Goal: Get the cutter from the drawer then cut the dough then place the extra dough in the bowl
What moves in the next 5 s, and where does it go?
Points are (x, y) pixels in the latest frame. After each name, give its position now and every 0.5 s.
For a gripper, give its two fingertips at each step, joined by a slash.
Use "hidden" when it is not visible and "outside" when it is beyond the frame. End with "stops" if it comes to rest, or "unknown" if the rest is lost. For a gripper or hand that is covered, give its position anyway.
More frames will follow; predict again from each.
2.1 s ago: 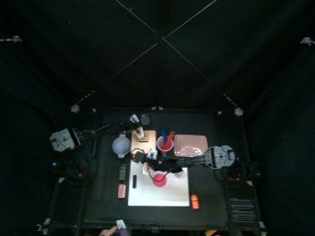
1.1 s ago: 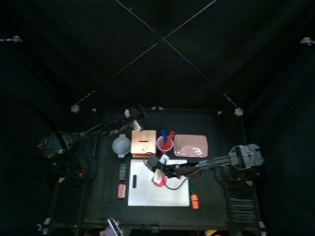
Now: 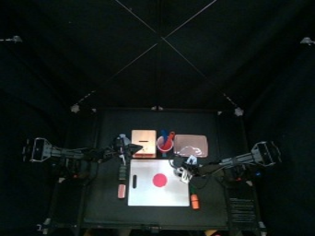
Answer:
clear round dough cutter: (179, 173) (179, 173) (174, 173) (162, 178) stops
left gripper: (143, 146)/(143, 148) (141, 148)/(141, 150) (139, 150)/(139, 152) (135, 151)/(135, 153) (134, 151)/(134, 153) (134, 151)/(134, 153) (135, 151)/(135, 152) (141, 152)/(141, 154) (149, 159)/(149, 161) (155, 169)/(155, 171) (155, 174)/(154, 180)
right gripper: (176, 166)/(173, 175) (177, 168)/(175, 177) (172, 169)/(171, 178) (160, 174)/(159, 183) (159, 174)/(158, 183) (159, 175)/(158, 184) (159, 174)/(158, 184) (165, 174)/(164, 183) (172, 174)/(171, 182) (173, 175)/(174, 182) (166, 175)/(166, 182)

